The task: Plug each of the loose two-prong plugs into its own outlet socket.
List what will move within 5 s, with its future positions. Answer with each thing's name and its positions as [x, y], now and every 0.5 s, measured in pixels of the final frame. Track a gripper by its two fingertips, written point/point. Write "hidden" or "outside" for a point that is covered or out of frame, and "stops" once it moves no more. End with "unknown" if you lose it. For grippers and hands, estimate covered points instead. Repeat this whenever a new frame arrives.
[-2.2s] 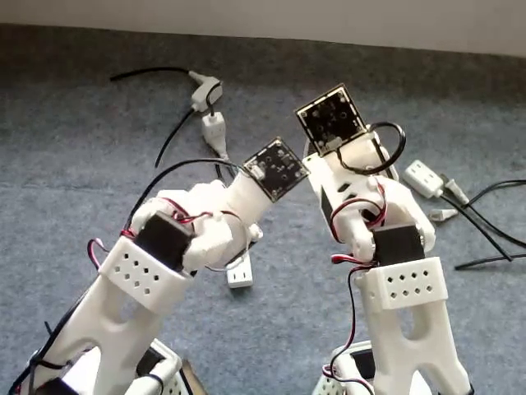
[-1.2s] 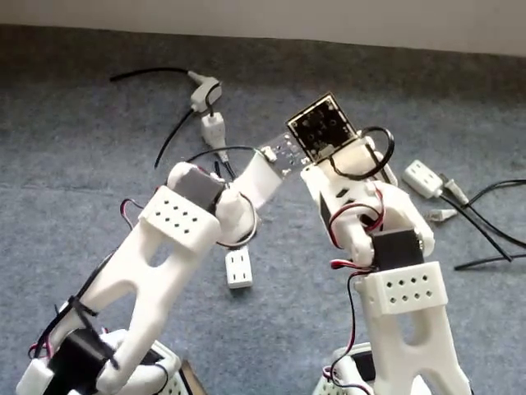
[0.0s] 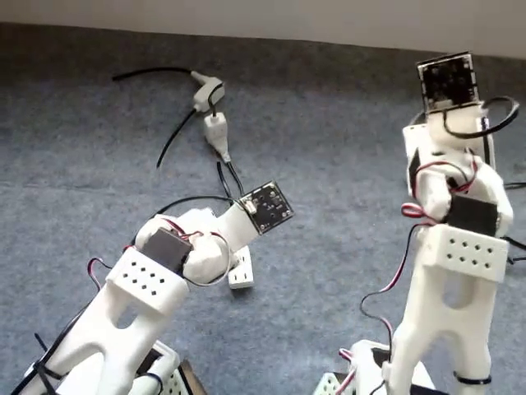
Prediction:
white two-prong plug with black cord: hidden hidden hidden hidden hidden hidden [250, 252] [228, 167] [227, 140] [224, 158] [222, 194]
left gripper: [224, 248]/[233, 259] [232, 259]/[241, 271] [238, 266]/[247, 278] [242, 268]/[250, 280] [242, 268]/[250, 281] [245, 257]/[254, 269] [265, 216]/[277, 225] [225, 125]/[234, 125] [218, 101]/[226, 96] [218, 116]/[222, 109] [223, 146]/[223, 139]
right gripper: [430, 111]/[441, 111] [464, 106]/[475, 108] [470, 105]/[481, 107] [471, 105]/[481, 107] [470, 105]/[481, 107] [470, 105]/[481, 107] [470, 105]/[481, 107] [447, 108]/[458, 108] [367, 145]/[378, 140] [324, 172]/[334, 164] [317, 177]/[327, 168]

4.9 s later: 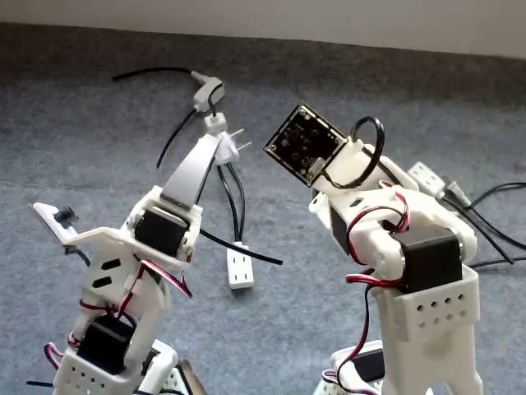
white two-prong plug with black cord: [219, 189] [234, 212] [249, 234] [283, 247] [300, 254] [297, 249] [289, 240] [283, 234] [282, 237] [287, 228] [287, 234]
left gripper: [219, 142]/[219, 135] [238, 162]/[240, 157] [257, 182]/[260, 179] [283, 192]/[293, 193] [293, 206]/[306, 208] [291, 200]/[303, 203] [284, 188]/[297, 192] [279, 180]/[291, 184] [278, 186]/[291, 188] [284, 186]/[297, 190] [287, 190]/[301, 195]
right gripper: [320, 177]/[330, 168] [308, 180]/[318, 170] [297, 182]/[306, 172] [311, 168]/[321, 160] [332, 158]/[342, 151] [350, 151]/[360, 144] [365, 144]/[376, 138] [375, 139]/[385, 133] [357, 139]/[368, 132] [335, 138]/[347, 130] [319, 149]/[334, 133]

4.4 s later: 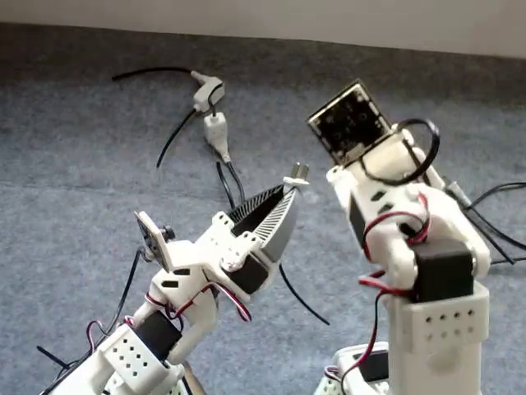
white two-prong plug with black cord: [287, 227] [287, 233] [287, 238] [285, 250] [283, 285] [293, 306] stops
left gripper: [284, 185]/[297, 189] [286, 190]/[300, 194] [289, 194]/[303, 199] [289, 194]/[301, 198] [273, 178]/[280, 181] [235, 164]/[242, 165] [218, 177]/[228, 179] [271, 242]/[290, 252] [298, 268]/[318, 285] [303, 269]/[321, 291] [306, 271]/[324, 296]
right gripper: [338, 136]/[349, 129] [323, 147]/[337, 132] [307, 158]/[324, 135] [299, 163]/[316, 139] [331, 137]/[343, 131] [383, 106]/[395, 105] [430, 92]/[442, 93] [463, 93]/[474, 96] [476, 93]/[488, 97] stops

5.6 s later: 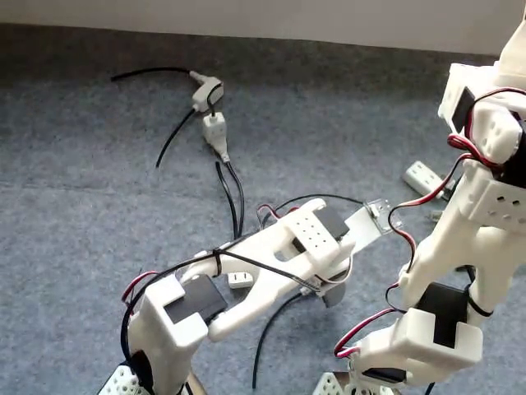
white two-prong plug with black cord: [293, 306] [294, 301] [293, 306] [290, 308] [290, 308] [291, 307] [292, 306] [292, 306] [288, 302] [284, 299] [287, 284]
left gripper: [310, 272]/[328, 303] [310, 273]/[322, 294] [310, 276]/[326, 300] [307, 284]/[321, 311] [311, 282]/[327, 306] [315, 277]/[332, 299] [316, 273]/[333, 293] [312, 273]/[328, 293] [309, 275]/[321, 292] [308, 277]/[317, 291] [311, 260]/[321, 273]

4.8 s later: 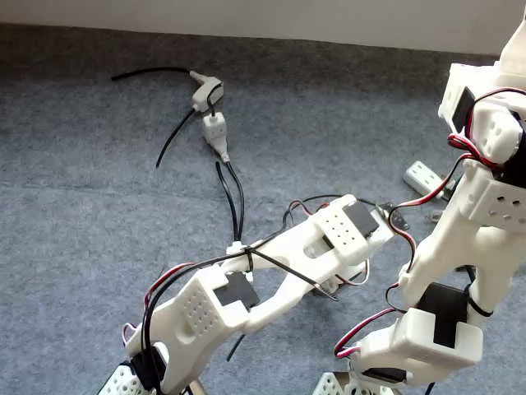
white two-prong plug with black cord: [284, 299] [292, 261] [290, 225] [292, 208] [302, 198] [313, 202] [324, 206] [317, 199] [283, 176] [263, 162] [263, 162]
left gripper: [308, 277]/[317, 290] [316, 235]/[325, 246] [300, 191]/[313, 200] [287, 176]/[306, 183] [283, 167]/[302, 170] [288, 161]/[307, 166] [293, 156]/[311, 161] [287, 152]/[301, 157] [263, 150]/[272, 153] [256, 153]/[265, 157] [272, 164]/[290, 170]
right gripper: [477, 93]/[488, 97] [499, 99]/[510, 104] [496, 96]/[507, 101] [466, 90]/[477, 93] [397, 93]/[409, 93] [358, 113]/[371, 111] [319, 133]/[333, 129] [317, 137]/[331, 133] [371, 116]/[383, 115] [411, 103]/[422, 103] [431, 101]/[443, 102]

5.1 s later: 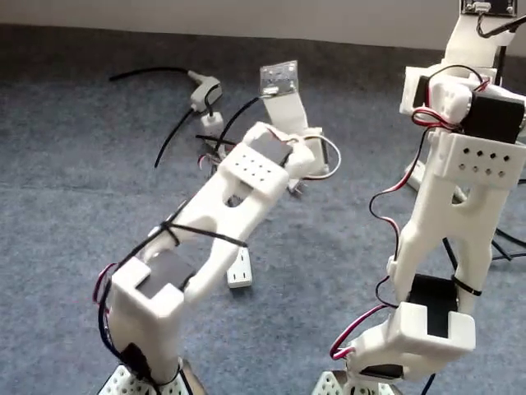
white two-prong plug with black cord: [263, 162] [263, 162] [263, 162] [263, 162] [262, 163] [261, 166] [267, 169] [277, 173] stops
left gripper: [275, 166]/[295, 173] [269, 171]/[290, 169] [268, 180]/[288, 170] [267, 181]/[285, 170] [270, 179]/[282, 170] [271, 181]/[281, 173] [277, 184]/[287, 176] [287, 188]/[297, 181] stops

